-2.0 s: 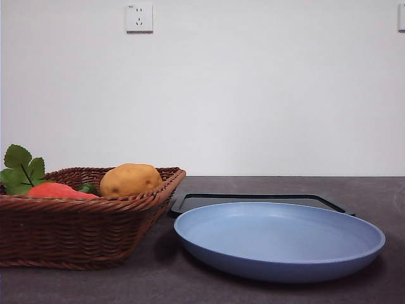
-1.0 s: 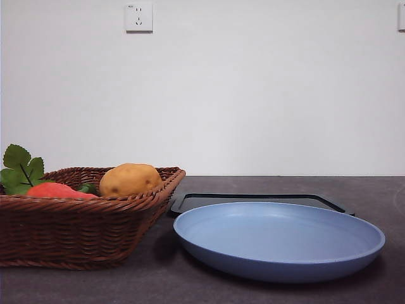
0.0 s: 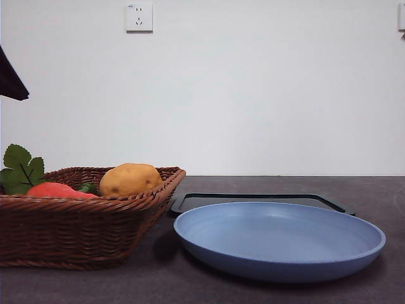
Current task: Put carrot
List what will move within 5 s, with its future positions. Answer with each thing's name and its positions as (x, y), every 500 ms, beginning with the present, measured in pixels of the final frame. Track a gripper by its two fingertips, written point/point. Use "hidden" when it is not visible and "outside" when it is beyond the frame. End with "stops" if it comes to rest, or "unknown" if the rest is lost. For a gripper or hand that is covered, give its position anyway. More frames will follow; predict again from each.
blue plate: (279, 241) (279, 241) (280, 239) (292, 184) (291, 151) (292, 152) (292, 153) (290, 155) (282, 161) (281, 164) (270, 174)
toy carrot with green leaves: (52, 189) (52, 189) (52, 189) (52, 189) (54, 189) (69, 184) hidden hidden (271, 115) (293, 142) (289, 161)
left gripper: (28, 94)/(26, 99) (38, 87)/(35, 92) (40, 86)/(36, 92) (78, 96)/(36, 132) (98, 200)/(43, 212) (94, 201)/(68, 207) (109, 138)/(92, 143) (132, 30)/(123, 33) (242, 93)/(223, 98) (280, 117)/(249, 129) outside
right gripper: outside (349, 210)/(374, 227) (351, 239)/(357, 243) (359, 184)/(364, 188) (358, 153)/(363, 157) (359, 153)/(364, 157) (358, 154)/(364, 158) (357, 155)/(363, 159) (352, 160)/(357, 164) (351, 163)/(357, 167) (335, 171)/(340, 175)

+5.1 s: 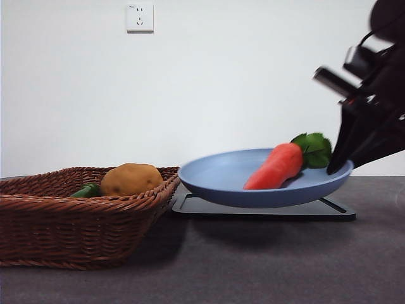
blue plate: (266, 178) (263, 191) (262, 197) stops
toy carrot with green leaves: (285, 165) (279, 181) (265, 186) stops
right gripper: (328, 174)/(333, 177) (313, 187)/(319, 189) (315, 173)/(333, 182) (340, 67)/(343, 70) (354, 33)/(357, 37) (372, 65)/(375, 70) (371, 65)/(375, 70) (371, 65)/(375, 70) (371, 65)/(375, 70) (371, 65)/(375, 70) outside

